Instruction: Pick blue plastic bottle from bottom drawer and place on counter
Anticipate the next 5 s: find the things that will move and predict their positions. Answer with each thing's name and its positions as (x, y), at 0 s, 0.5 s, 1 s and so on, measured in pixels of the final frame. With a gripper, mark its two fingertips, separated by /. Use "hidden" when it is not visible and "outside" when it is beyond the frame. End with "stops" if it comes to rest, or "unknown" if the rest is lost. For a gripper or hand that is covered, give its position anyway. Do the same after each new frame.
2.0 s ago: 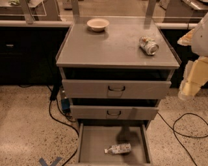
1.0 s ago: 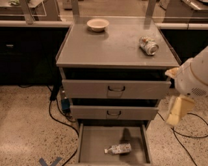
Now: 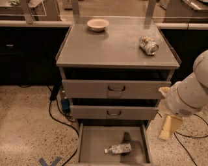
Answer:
robot gripper with yellow fingers: (161, 139)/(159, 89) (153, 142)/(153, 96) (147, 144)/(148, 101) (146, 145)/(147, 103) (144, 148)/(144, 108) (139, 152)/(137, 114) (135, 156)/(133, 121) (134, 156)/(132, 122) (132, 157)/(129, 124) (130, 160)/(127, 129) (127, 163)/(126, 133)

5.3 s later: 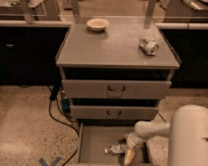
robot gripper with yellow fingers: (126, 164)/(125, 135) (125, 164)/(124, 136) (124, 163)/(122, 136) (123, 163)/(122, 137) (123, 163)/(122, 138) (122, 163)/(120, 137) (122, 162)/(120, 137) (121, 159)/(119, 134) (120, 157)/(118, 132) (119, 155)/(117, 131) (121, 156)/(119, 133)

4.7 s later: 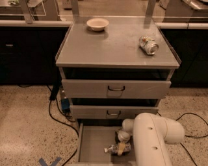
clear plastic bottle with white cap: (119, 148) (118, 147) (117, 144) (117, 143) (116, 144) (117, 144) (117, 144) (120, 132) (121, 124) (122, 125) (123, 122)
robot gripper with yellow fingers: (119, 155)/(117, 131) (120, 155)/(118, 134) (119, 150)/(118, 136) (119, 149)/(118, 138) (119, 149)/(118, 139) (119, 150)/(119, 139) (120, 149)/(119, 139) (122, 138)/(122, 128) (124, 131)/(123, 121) (124, 132)/(124, 121) (125, 130)/(125, 118)

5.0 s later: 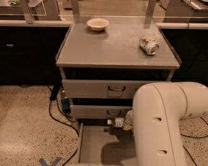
clear plastic bottle with white cap: (123, 122) (126, 119) hidden (129, 116) (133, 112) (137, 98) (138, 85) (137, 73) (136, 54) (131, 39) (125, 36)
robot gripper with yellow fingers: (125, 130)/(125, 118) (128, 126)/(128, 114) (129, 125)/(129, 113) (132, 124)/(131, 111) (136, 121)/(135, 108) (140, 107)/(139, 93) (141, 94)/(140, 79) (140, 83)/(139, 67) (141, 65)/(139, 48) (135, 49)/(134, 33) (129, 46)/(128, 31)

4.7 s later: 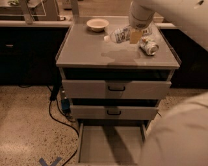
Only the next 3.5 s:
clear plastic bottle with white cap: (129, 33) (123, 38) (117, 42) (113, 44) (112, 44) (113, 44) (113, 45) (114, 46)
robot gripper with yellow fingers: (133, 43)/(132, 28) (127, 47)/(126, 33) (121, 50)/(121, 37) (117, 52)/(117, 40) (117, 51)/(117, 39) (117, 51)/(117, 39) (118, 55)/(118, 36) (120, 59)/(118, 34)

